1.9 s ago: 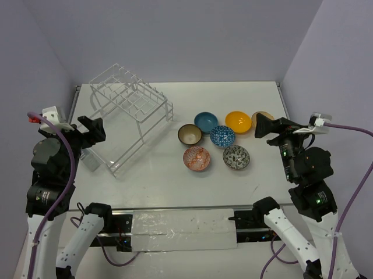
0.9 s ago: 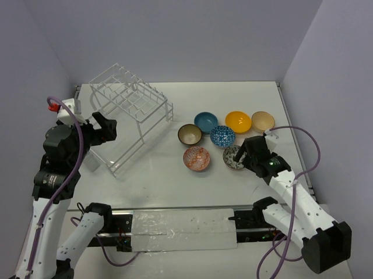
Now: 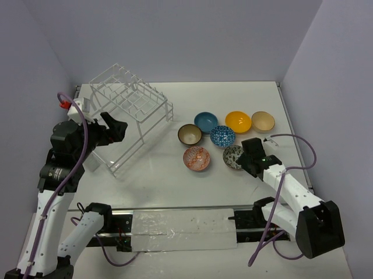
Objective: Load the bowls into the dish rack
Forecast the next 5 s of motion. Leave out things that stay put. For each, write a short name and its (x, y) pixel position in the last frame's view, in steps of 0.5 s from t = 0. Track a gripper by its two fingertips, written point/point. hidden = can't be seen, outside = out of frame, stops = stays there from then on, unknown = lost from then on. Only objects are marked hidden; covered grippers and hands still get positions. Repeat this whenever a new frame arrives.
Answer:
pink bowl with black floral interior: (236, 158) (238, 156) (232, 150) (217, 139) (216, 137) (215, 134) (213, 134) (211, 134) (190, 123) (138, 81) (138, 84)
robot's left gripper: (107, 126)/(126, 123) (117, 128)/(134, 125) (157, 133)/(174, 133) (182, 129)/(201, 130) (191, 133)/(204, 136) (193, 132)/(202, 134) (196, 132)/(199, 133) (195, 131)/(195, 131) (176, 117)/(176, 117) (123, 74)/(123, 74) (131, 76)/(131, 76)
robot's right gripper: (241, 162)/(251, 170) (249, 162)/(249, 162) (244, 154)/(245, 154) (229, 140)/(230, 140) (226, 134)/(226, 134) (224, 134)/(225, 135) (223, 134)/(224, 134) (217, 132)/(225, 134) (215, 128)/(233, 132) (220, 129)/(239, 133) (218, 133)/(236, 136)

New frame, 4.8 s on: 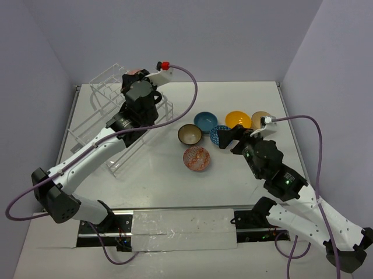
pink bowl with black floral interior: (136, 83) (140, 86) (143, 90) (145, 94) (146, 97) (146, 98) hidden (146, 98) stops
blue zigzag bowl with orange patterned interior: (196, 159) (196, 159) (196, 159) (196, 159) (196, 159) (196, 159) (196, 159) (196, 159) (197, 156) (200, 149) (203, 145)
robot's left gripper: (126, 75)/(126, 75) (133, 78)/(133, 79) (135, 82)/(136, 82) (137, 85)/(137, 86) (134, 84)/(141, 91) (137, 74)/(156, 87) (140, 93)/(167, 100) (160, 142)/(180, 147) (165, 148)/(184, 152) (167, 151)/(187, 153) (177, 146)/(195, 147)
robot's right gripper: (219, 130)/(237, 133) (218, 134)/(236, 137) (218, 136)/(236, 138) (217, 137)/(236, 139) (216, 138)/(235, 140) (212, 141)/(231, 143) (202, 155)/(220, 157) (202, 162)/(213, 163) (205, 161)/(208, 162) (209, 156)/(210, 157) (215, 147)/(216, 147)

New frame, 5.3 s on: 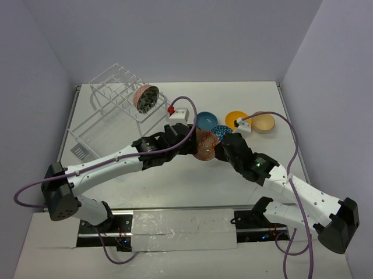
blue zigzag bowl with orange patterned interior: (205, 145) (205, 146) (203, 146) (190, 120) (142, 80) (120, 67) (128, 78) (134, 83) (136, 86) stops
robot's left gripper: (182, 143)/(197, 143) (190, 143)/(195, 144) (190, 143)/(191, 143) (178, 118)/(178, 118) (113, 64)/(113, 64) (102, 58)/(102, 58) (114, 71)/(114, 71) (123, 77)/(123, 77) (125, 79)/(126, 79) (128, 81)/(130, 82) (129, 81)/(131, 82)
robot's right gripper: (216, 147)/(217, 147) (216, 147)/(217, 147) (212, 146)/(219, 148) (212, 138)/(229, 142) (212, 143)/(229, 146) (211, 144)/(229, 146) stops

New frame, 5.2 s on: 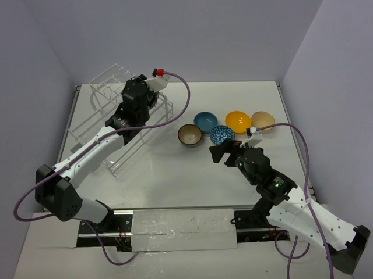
robot's left gripper: (129, 81)/(131, 82) (131, 82)/(132, 83) (133, 83)/(134, 84) (135, 84)/(137, 86) (130, 78)/(140, 88) (120, 66)/(144, 80) (120, 97)/(145, 98) (132, 126)/(153, 127) (145, 128)/(163, 129) (165, 135)/(184, 136) (181, 126)/(201, 127)
robot's right gripper: (211, 147)/(228, 148) (211, 147)/(228, 148) (211, 147)/(228, 148) (211, 147)/(228, 148) (211, 147)/(228, 148) (214, 146)/(231, 148) (227, 139)/(245, 149) (222, 139)/(234, 146) (227, 141)/(231, 144) (232, 144)/(233, 144) (235, 137)/(236, 137)

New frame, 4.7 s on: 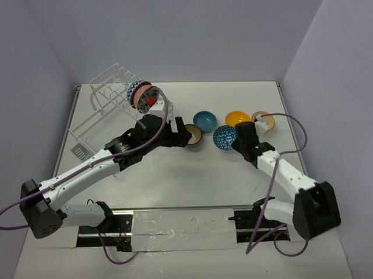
white bowl with blue lattice interior: (226, 138) (223, 136) (220, 135) (220, 134) (219, 134) (209, 126) (159, 86) (113, 59) (123, 73) (129, 81) (132, 85)
robot's left gripper: (172, 133)/(191, 135) (187, 123)/(206, 125) (198, 126)/(212, 130) (202, 126)/(209, 128) (206, 128)/(207, 128) (200, 125)/(200, 125) (144, 73)/(145, 73) (97, 54)/(98, 55) (108, 65)/(108, 66) (115, 73)/(116, 73) (120, 76)/(121, 77)
robot's right gripper: (237, 143)/(237, 143) (233, 137)/(233, 137) (231, 138)/(231, 138) (231, 137)/(231, 137) (230, 136)/(230, 136) (221, 132)/(237, 136) (223, 131)/(240, 134) (220, 134)/(237, 136) (219, 136)/(237, 138) (218, 137)/(235, 138) (218, 139)/(235, 140)

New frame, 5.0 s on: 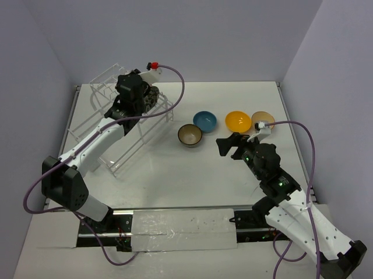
robot's left gripper: (121, 76)/(121, 77) (122, 77)/(124, 79) (124, 78)/(126, 79) (125, 80)/(127, 80) (127, 80)/(128, 81) (127, 80)/(131, 83) (127, 75)/(135, 81) (129, 72)/(142, 80) (108, 60)/(136, 64) (102, 103)/(127, 100) (102, 119)/(126, 115)
robot's right gripper: (218, 139)/(235, 140) (218, 139)/(235, 140) (220, 139)/(237, 139) (220, 139)/(237, 140) (219, 139)/(236, 140) (220, 139)/(237, 140) (220, 139)/(237, 140) (220, 139)/(237, 140) (216, 140)/(234, 142) (201, 132)/(218, 136) (195, 134)/(209, 138)

